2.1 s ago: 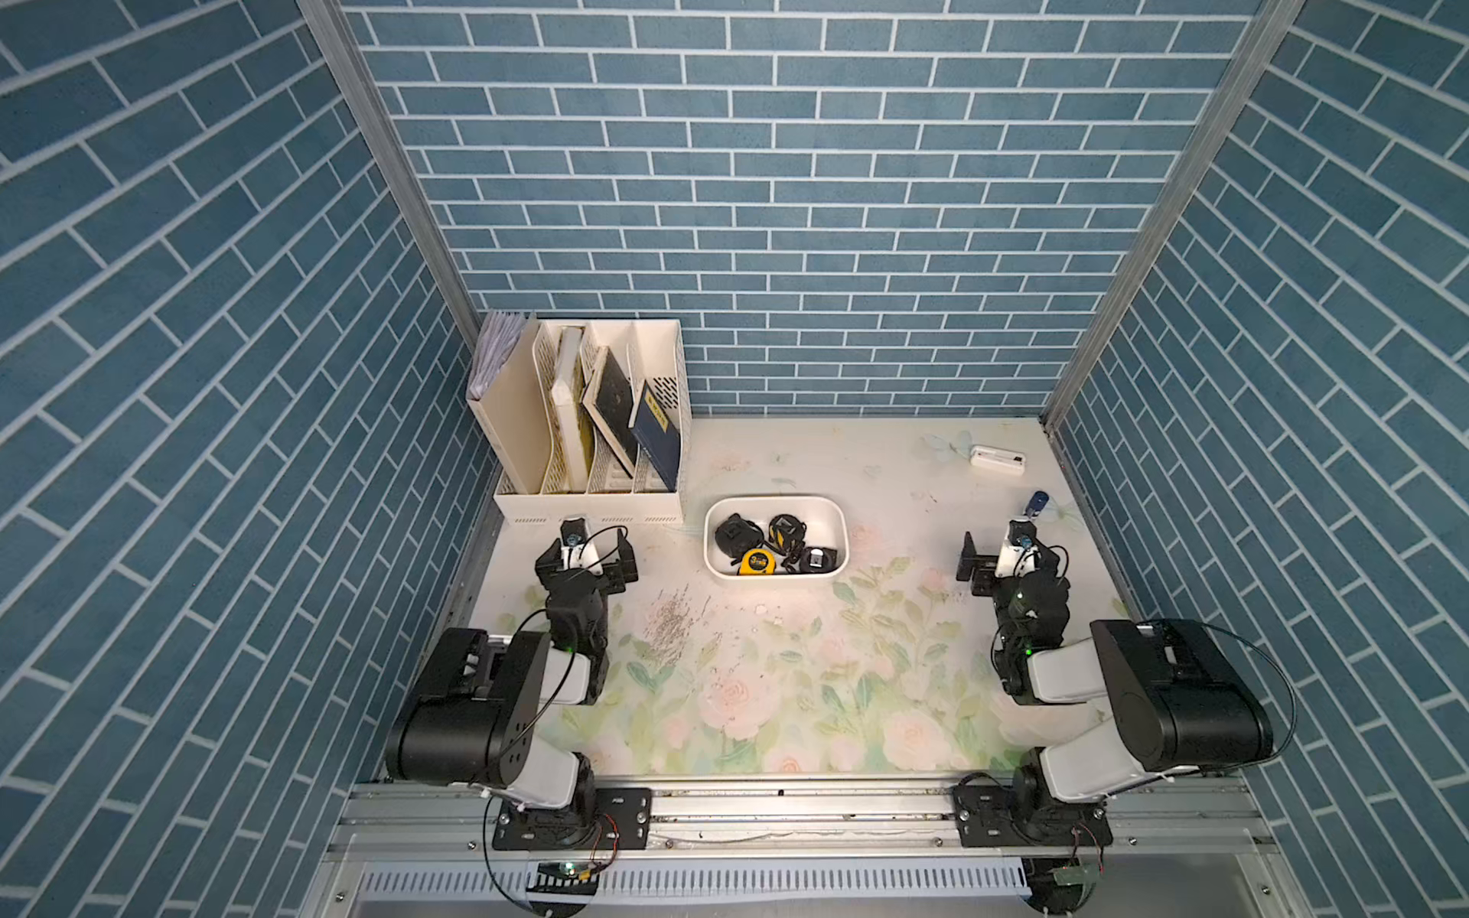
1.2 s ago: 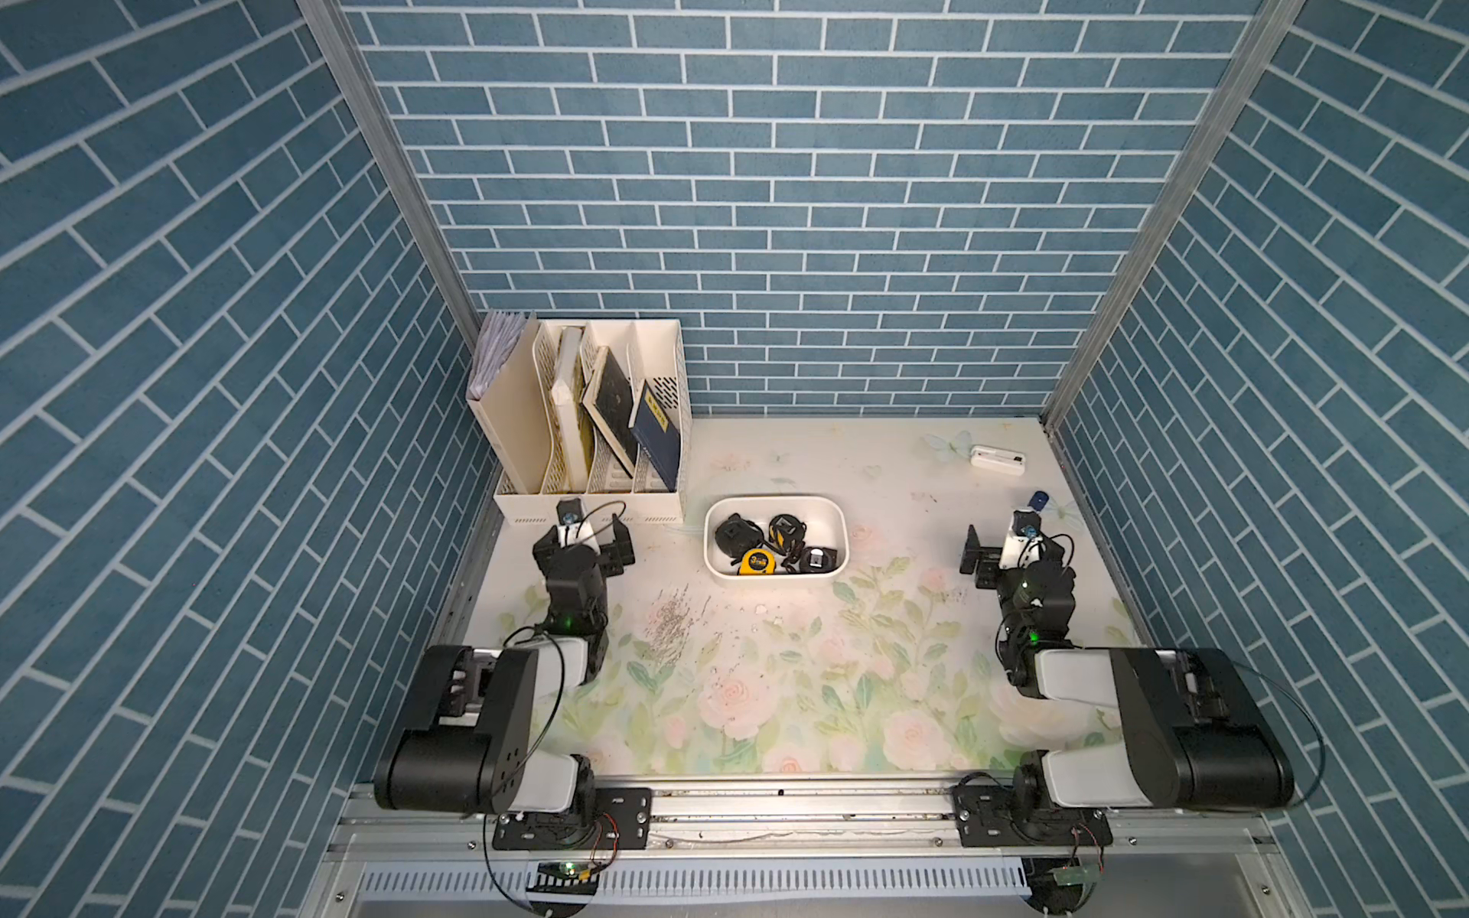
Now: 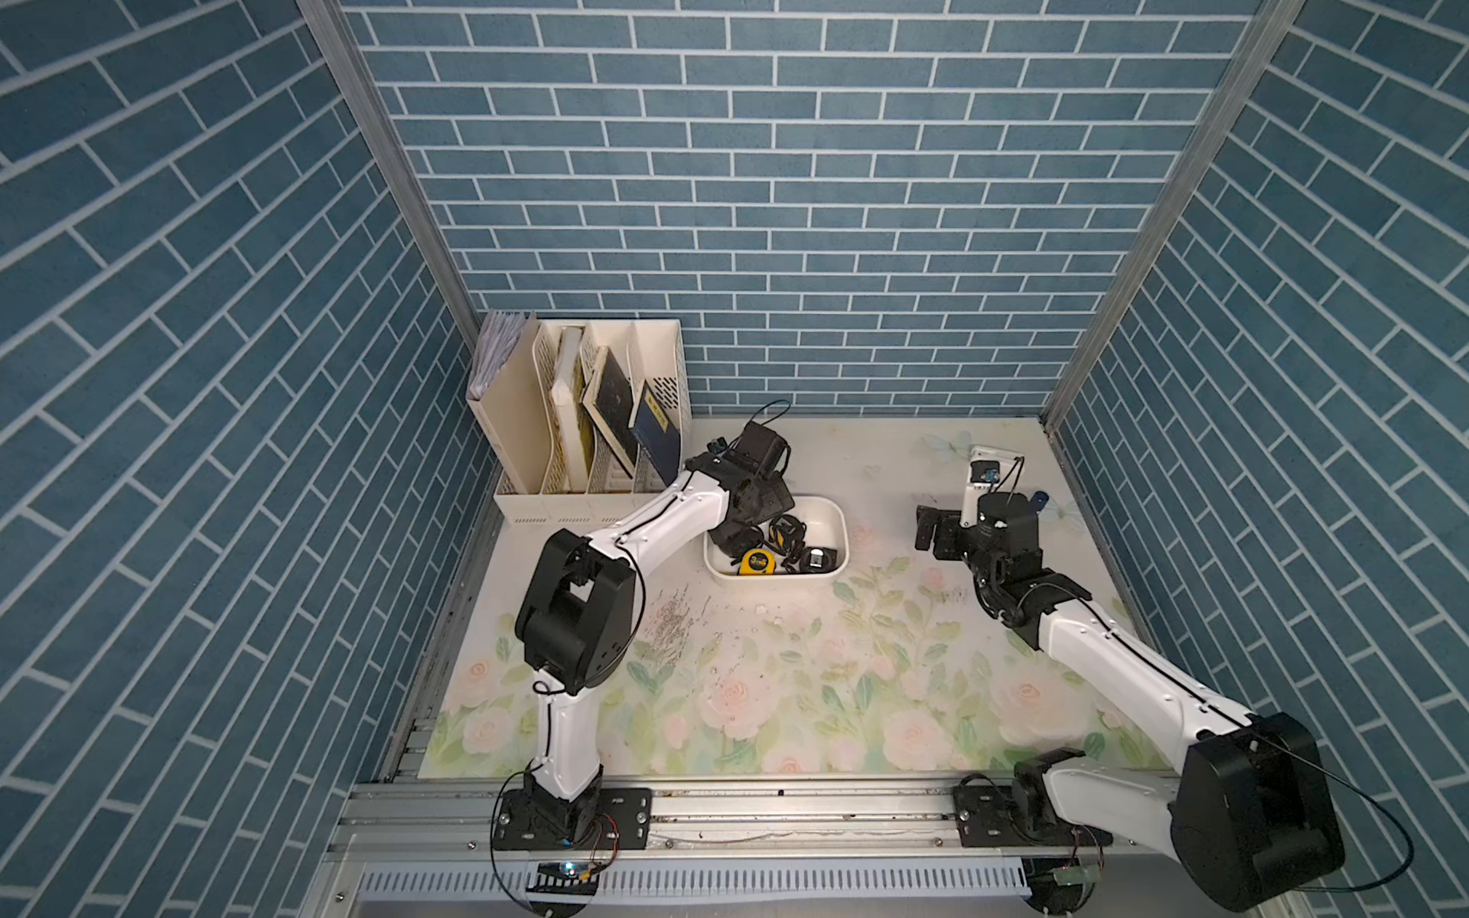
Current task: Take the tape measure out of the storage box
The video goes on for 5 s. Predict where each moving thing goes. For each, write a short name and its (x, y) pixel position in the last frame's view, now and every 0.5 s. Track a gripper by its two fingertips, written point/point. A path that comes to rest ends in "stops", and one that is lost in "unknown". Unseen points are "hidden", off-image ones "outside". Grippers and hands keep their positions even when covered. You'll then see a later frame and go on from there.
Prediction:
black tape measure: (737, 535) (737, 535) (737, 535) (737, 535) (737, 535) (735, 531) (737, 509) (772, 489) (799, 489) (808, 489) (811, 488)
robot's left gripper: (729, 526)/(778, 502) (731, 550)/(775, 522) (719, 550)/(761, 520) (723, 549)/(754, 528) (724, 549)/(754, 529) (722, 547)/(752, 527) (724, 516)/(757, 494) (767, 501)/(795, 473) (795, 504)/(820, 472) stops
robot's right gripper: (919, 509)/(977, 511) (916, 519)/(974, 520) (916, 521)/(974, 522) (916, 521)/(974, 521) (917, 520)/(974, 520) (916, 521)/(974, 522) (911, 521)/(967, 521) (874, 512)/(911, 517) (823, 498)/(852, 499) (811, 491)/(838, 493) (801, 481)/(825, 483)

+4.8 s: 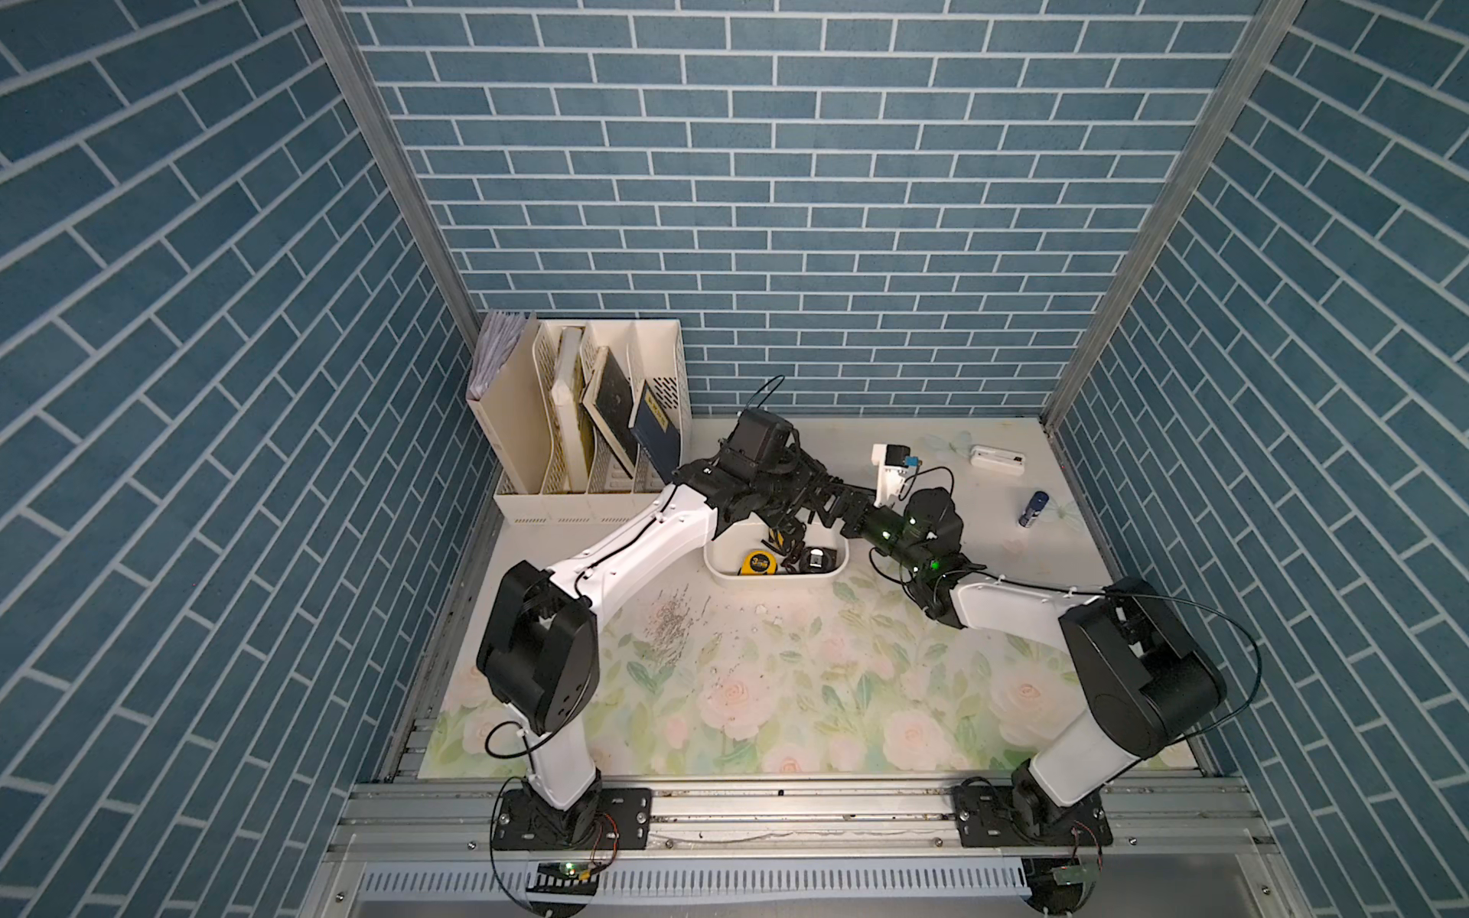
black tape measure: (810, 489) (812, 487) (814, 485) (826, 482) hidden hidden hidden hidden hidden (813, 654) (813, 654)
robot's left gripper: (801, 503)/(825, 470) (806, 506)/(829, 472) (805, 504)/(828, 471) (789, 505)/(819, 463) (704, 455)/(742, 418) (683, 463)/(726, 431) (676, 478)/(719, 447) (676, 478)/(719, 446) (675, 477)/(718, 445) (677, 477)/(720, 447) (696, 509)/(739, 488)
robot's right gripper: (805, 483)/(830, 486) (798, 481)/(817, 484) (801, 479)/(812, 483) (822, 484)/(837, 486) (818, 580)/(842, 569) (818, 612)/(836, 596) (821, 649)/(838, 630) (817, 658)/(834, 639) (807, 668)/(839, 631) (780, 667)/(818, 628) (844, 524)/(896, 509)

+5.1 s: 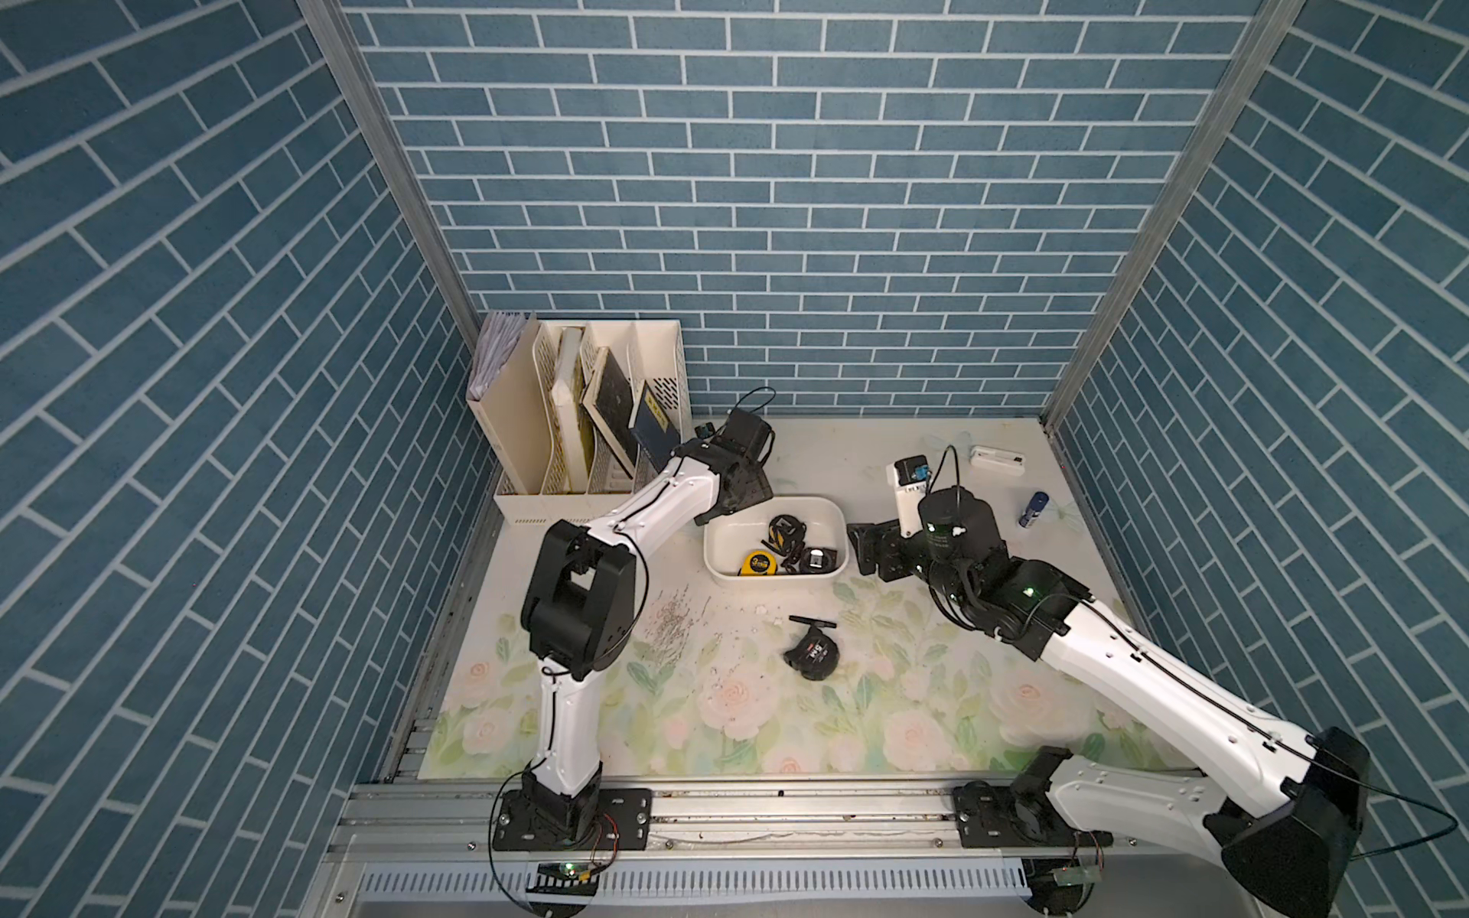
black and yellow tape measure: (785, 535) (785, 535) (785, 535) (785, 535) (784, 535) (779, 528) (788, 501) (814, 478) (828, 468) stops
robot's left gripper: (709, 508)/(755, 491) (748, 507)/(797, 501) (756, 521)/(808, 521) (759, 536)/(809, 540) (767, 532)/(804, 535) (766, 531)/(801, 533) (774, 463)/(814, 457) (810, 484)/(843, 462) stops
robot's right gripper: (849, 527)/(901, 514) (863, 528)/(914, 519) (867, 530)/(918, 522) (868, 527)/(919, 519) (869, 528)/(919, 521) (868, 528)/(918, 520) (864, 558)/(910, 552) (853, 512)/(893, 507) (832, 496)/(868, 489) (818, 472)/(852, 466) (814, 471)/(844, 466)

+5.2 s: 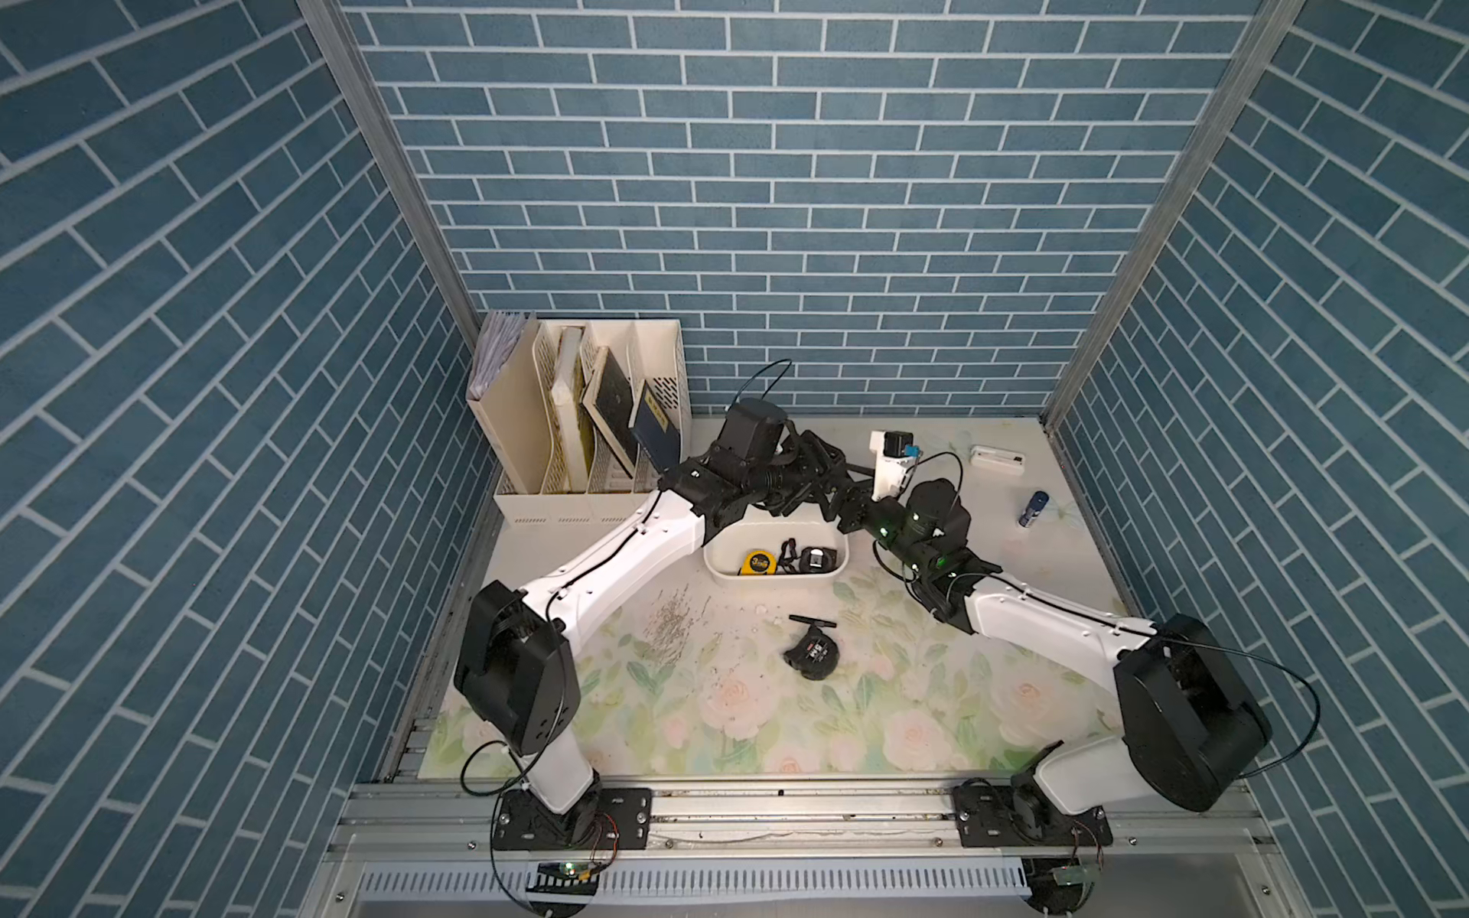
black and yellow tape measure: (829, 475) (830, 473) (864, 524) hidden hidden (861, 666) (862, 666) (871, 668) stops
robot's left gripper: (816, 484)/(843, 456) (813, 484)/(844, 450) (763, 463)/(808, 430) (724, 476)/(777, 456) (713, 481)/(766, 463) (708, 476)/(762, 457) (707, 476)/(761, 457) (708, 477)/(761, 458) (707, 476)/(762, 458) (723, 488)/(778, 478) (750, 525)/(804, 528)
robot's right gripper: (812, 470)/(840, 465) (816, 466)/(831, 464) (857, 502)/(876, 501) (890, 620)/(911, 614) (895, 641)/(915, 633) (876, 661)/(894, 652) (872, 663)/(895, 651) (868, 675)/(903, 655) (855, 678)/(896, 655) (869, 574)/(917, 572) (881, 547)/(928, 553)

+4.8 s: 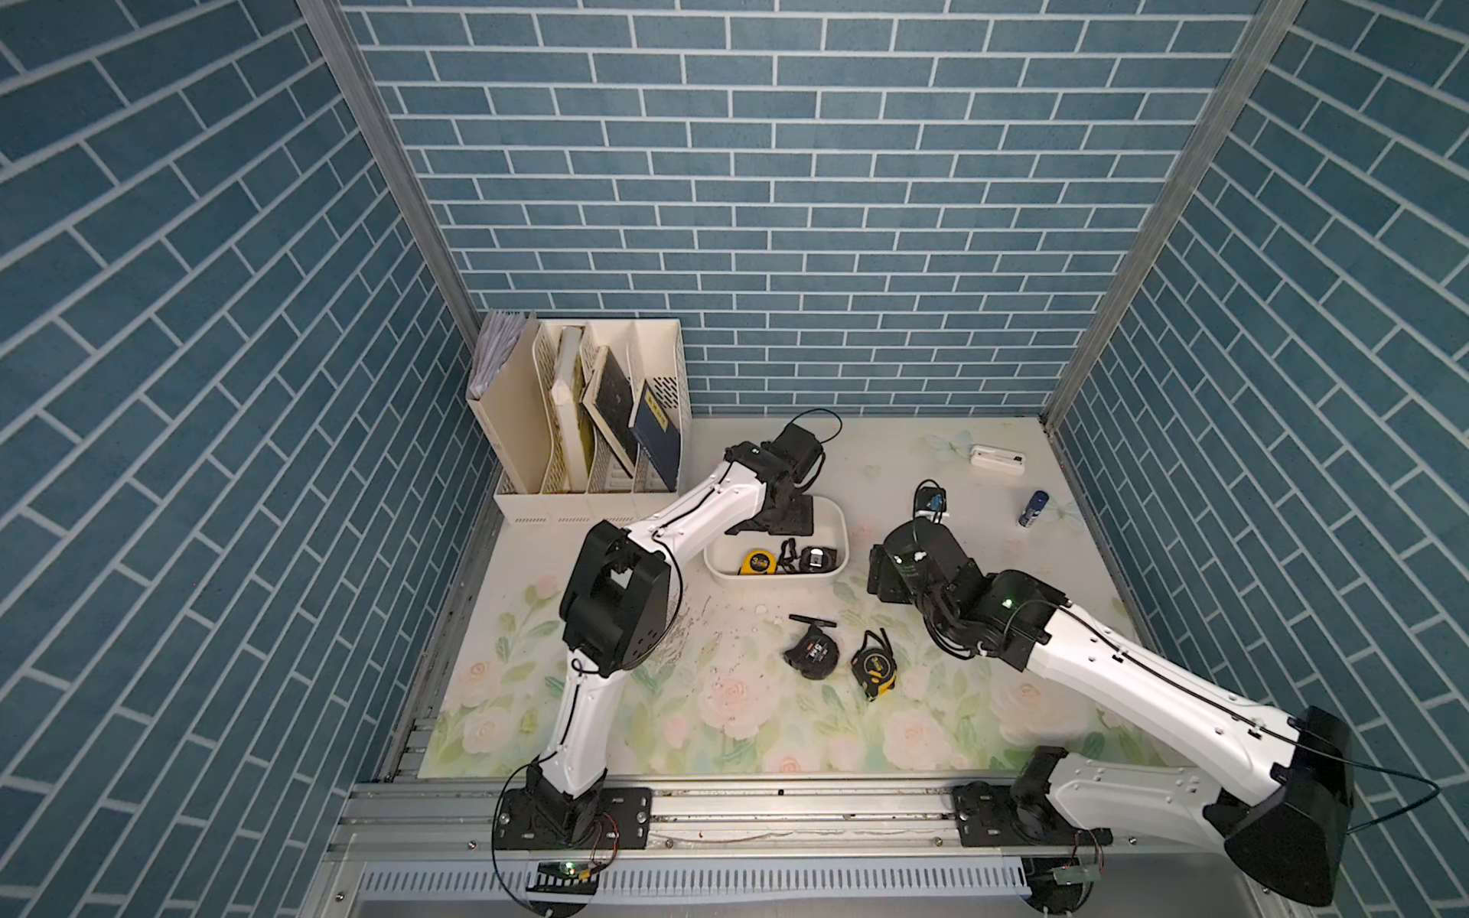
yellow tape measure: (760, 562) (760, 562) (760, 562) (760, 562) (760, 562) (755, 560) (764, 513) (775, 483) (789, 480) (803, 476) (811, 478)
robot's left gripper: (743, 526)/(797, 527) (747, 537)/(800, 543) (733, 559)/(785, 567) (733, 562)/(782, 567) (738, 567)/(779, 571) (741, 563)/(775, 566) (752, 512)/(787, 512) (761, 466)/(799, 457) (783, 479)/(816, 461) (797, 481)/(825, 458) (802, 483)/(825, 456)
robot's right gripper: (873, 553)/(921, 557) (888, 545)/(935, 553) (889, 555)/(935, 562) (887, 554)/(934, 562) (888, 555)/(934, 563) (886, 555)/(932, 563) (877, 551)/(920, 559) (847, 525)/(886, 530) (821, 501)/(855, 493) (813, 505)/(842, 494) (804, 497)/(831, 486)

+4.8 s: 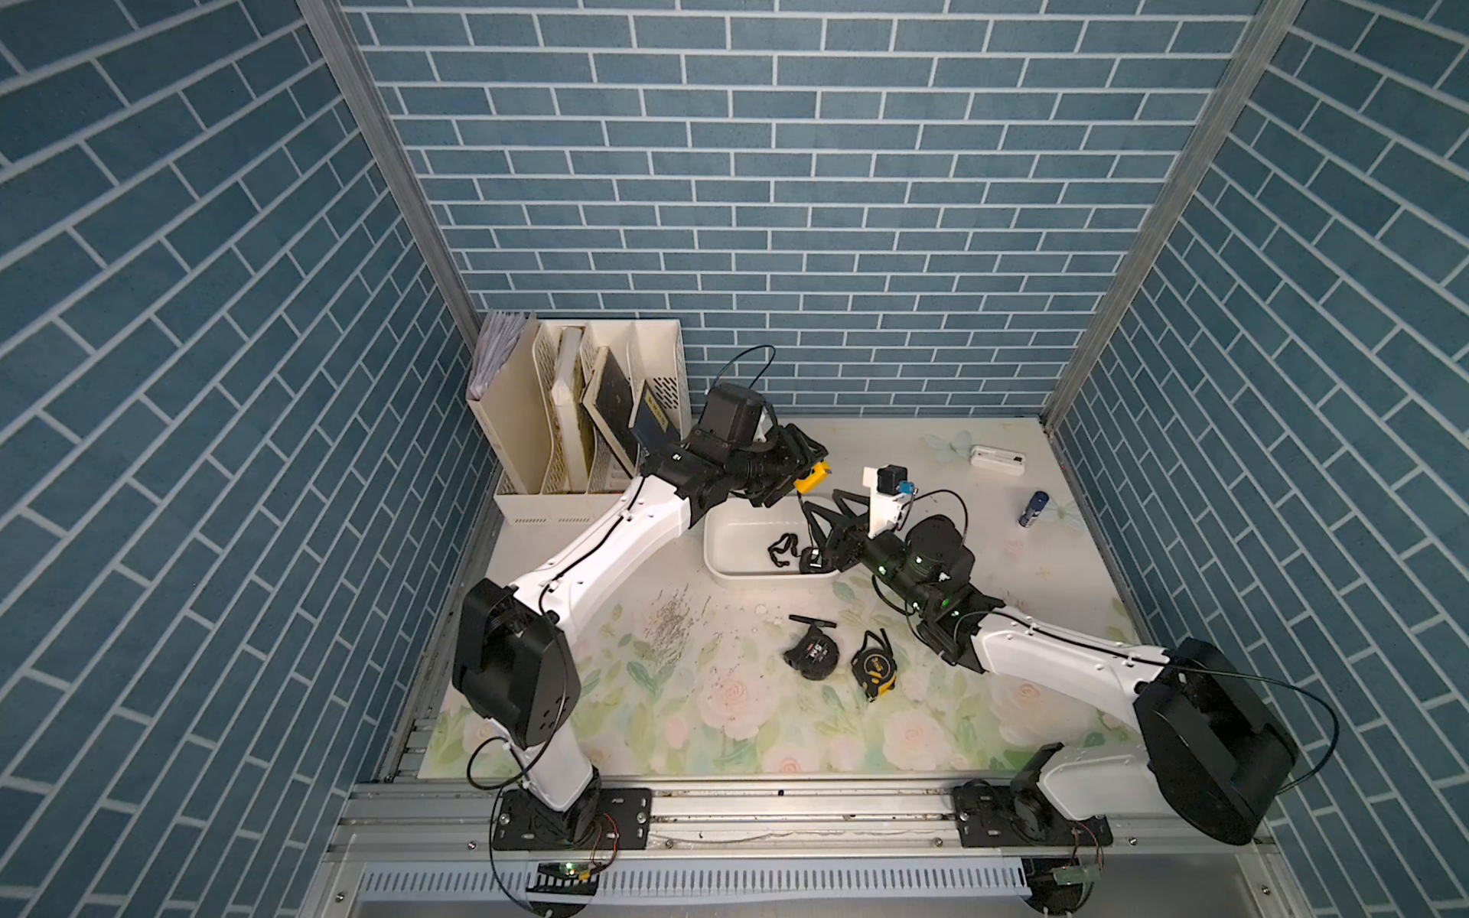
yellow tape measure: (808, 475) (815, 482) (817, 487) (819, 480) (838, 521) (856, 563) (862, 616) (848, 687) (825, 714) (788, 674) (763, 652)
robot's left gripper: (800, 478)/(825, 452) (806, 490)/(826, 460) (812, 495)/(827, 463) (811, 488)/(825, 456) (806, 492)/(827, 450) (752, 481)/(784, 445) (719, 473)/(758, 443) (708, 474)/(749, 445) (700, 472)/(740, 442) (697, 473)/(738, 443) (673, 464)/(714, 432)
robot's right gripper: (806, 504)/(833, 493) (800, 486)/(827, 475) (792, 480)/(816, 471) (792, 467)/(805, 462) (787, 470)/(800, 465) (835, 509)/(850, 506) (844, 644)/(858, 642) (826, 726)/(839, 720) (826, 745)/(839, 737) (775, 684)/(785, 672) (752, 670)/(760, 659)

